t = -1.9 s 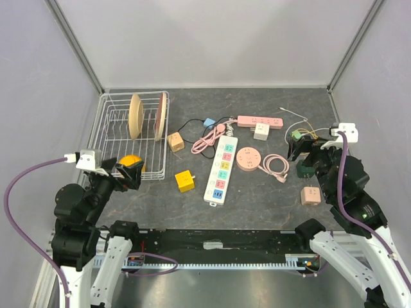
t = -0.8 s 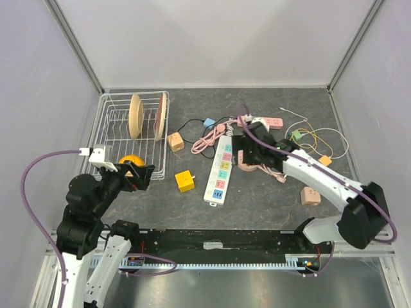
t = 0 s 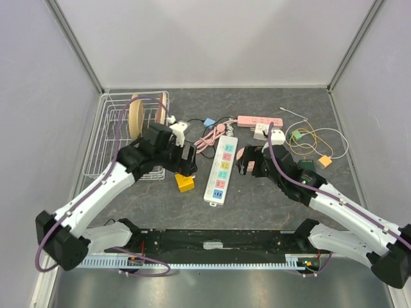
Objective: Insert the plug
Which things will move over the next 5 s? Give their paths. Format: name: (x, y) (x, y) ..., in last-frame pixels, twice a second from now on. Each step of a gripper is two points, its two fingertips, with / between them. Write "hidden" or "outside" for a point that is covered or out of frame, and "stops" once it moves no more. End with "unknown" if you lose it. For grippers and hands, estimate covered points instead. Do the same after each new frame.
yellow cube plug adapter: (185, 181) (185, 181) (184, 181) (186, 182) (194, 173) (204, 163) (209, 153) (211, 141) (214, 134) (214, 131) (223, 128)
robot's left gripper: (177, 161)/(196, 169) (180, 167)/(196, 180) (179, 172)/(193, 186) (182, 176)/(193, 187) (188, 167)/(202, 176) (197, 162)/(211, 156) (205, 158)/(210, 144) (208, 146)/(209, 131) (211, 143)/(211, 127) (213, 139)/(211, 124) (204, 142)/(205, 124)
robot's right gripper: (237, 162)/(258, 161) (246, 163)/(267, 163) (250, 165)/(271, 165) (250, 166)/(271, 165) (248, 163)/(269, 159) (229, 161)/(247, 152) (220, 152)/(236, 142) (212, 149)/(227, 138) (208, 141)/(224, 131) (208, 139)/(219, 131) (217, 138)/(229, 129)

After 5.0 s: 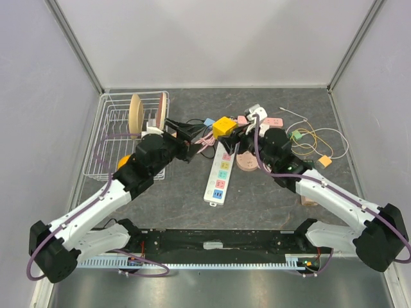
yellow cube plug adapter: (224, 128) (258, 137) (271, 145) (269, 147) (267, 149) (263, 150) (253, 152) (241, 158) (234, 164) (229, 169) (229, 169)
white power strip with coloured sockets: (221, 171) (221, 171) (221, 171) (218, 176) (214, 181) (213, 188) (213, 193) stops
long pink power strip: (260, 122) (260, 122) (260, 122) (260, 124) (261, 126) (262, 129) (263, 131) hidden hidden (263, 131) (263, 131)
bundled pink cord: (208, 139) (208, 139) (208, 139) (208, 142) (207, 145) (207, 151) (207, 155) stops
robot's left gripper: (201, 143)/(204, 126) (202, 153)/(223, 150) (211, 166)/(231, 173) (214, 162)/(233, 170) (211, 167)/(227, 174) (208, 183)/(222, 195) (202, 176)/(221, 188) (186, 189)/(205, 191) (182, 198)/(201, 199) stops
robot's right gripper: (220, 136)/(232, 129) (255, 143)/(270, 139) (267, 150)/(283, 147) (270, 154)/(286, 151) (268, 155)/(284, 151) (261, 155)/(276, 149) (254, 155)/(267, 148) (237, 166)/(248, 157) (230, 172)/(239, 161) (227, 174)/(236, 163) (228, 175)/(236, 163)

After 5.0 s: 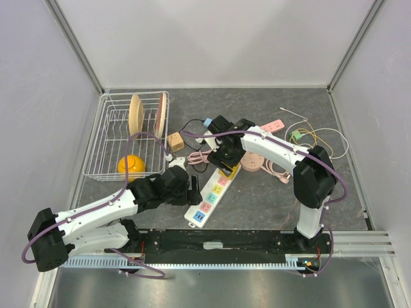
robot's left gripper: (182, 198)/(201, 199) (182, 199)/(201, 199) (182, 199)/(201, 199) (182, 199)/(201, 199) (182, 199)/(201, 199) (182, 199)/(201, 199) (182, 199)/(201, 199) (181, 199)/(200, 199) (179, 196)/(198, 196) (172, 188)/(192, 188) (166, 188)/(186, 187)

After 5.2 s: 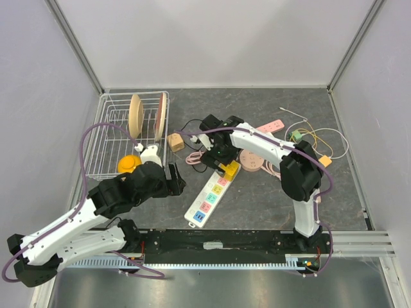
tan cube plug adapter: (175, 142) (175, 142) (175, 142) (175, 142) (175, 140) (175, 138) (176, 139) (179, 136) (182, 133) (181, 133) hidden
robot's left gripper: (164, 184)/(184, 183) (157, 173)/(177, 170) (149, 168)/(169, 164) (146, 169)/(166, 164) (144, 170)/(164, 166) stops
robot's right gripper: (222, 175)/(234, 160) (204, 150)/(221, 137) (183, 153)/(200, 144) (170, 149)/(186, 140) (171, 148)/(182, 142) (174, 148)/(185, 143) (167, 143)/(184, 136) (183, 140)/(201, 137) (180, 135)/(198, 129) (173, 133)/(190, 127) (178, 136)/(190, 133)

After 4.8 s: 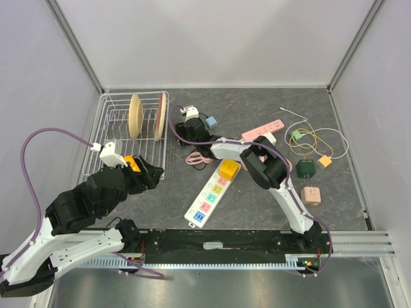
tan cube plug adapter: hidden hidden (216, 122) (234, 130) (234, 133) (234, 136) (231, 138) (220, 143) (211, 148) (213, 154) (215, 157)
robot's left gripper: (144, 173)/(163, 169) (151, 171)/(170, 169) (174, 156)/(194, 165) (210, 140)/(228, 156) (226, 133)/(241, 153) (232, 130)/(244, 145) (232, 134)/(243, 147) (212, 139)/(223, 148) (208, 143)/(216, 153) (210, 153)/(216, 162) (208, 157)/(214, 165)
robot's right gripper: (178, 136)/(190, 133) (186, 133)/(198, 129) (211, 124)/(222, 125) (230, 133)/(239, 135) (233, 137)/(241, 141) (232, 138)/(239, 143) (231, 137)/(241, 142) (236, 141)/(249, 129) (219, 173)/(223, 146) (211, 171)/(211, 143) (212, 175)/(209, 150)

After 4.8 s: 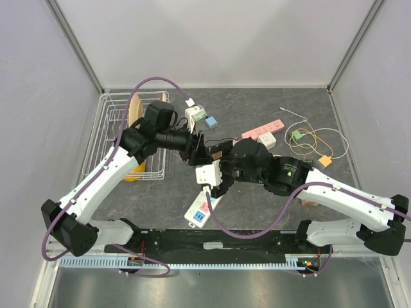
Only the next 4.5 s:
tan cube plug adapter: (215, 157) hidden hidden hidden hidden (219, 183) stops
robot's left gripper: (209, 155)/(215, 163) (207, 159)/(213, 167) (207, 161)/(213, 169) (197, 149)/(209, 161) (176, 147)/(193, 154) (172, 168)/(189, 173) (172, 177)/(189, 182) stops
robot's right gripper: (210, 176)/(207, 149) (211, 174)/(208, 154) (210, 174)/(207, 156) (216, 181)/(214, 163) (223, 180)/(227, 164) (218, 187)/(225, 174) (215, 190)/(223, 179) stops

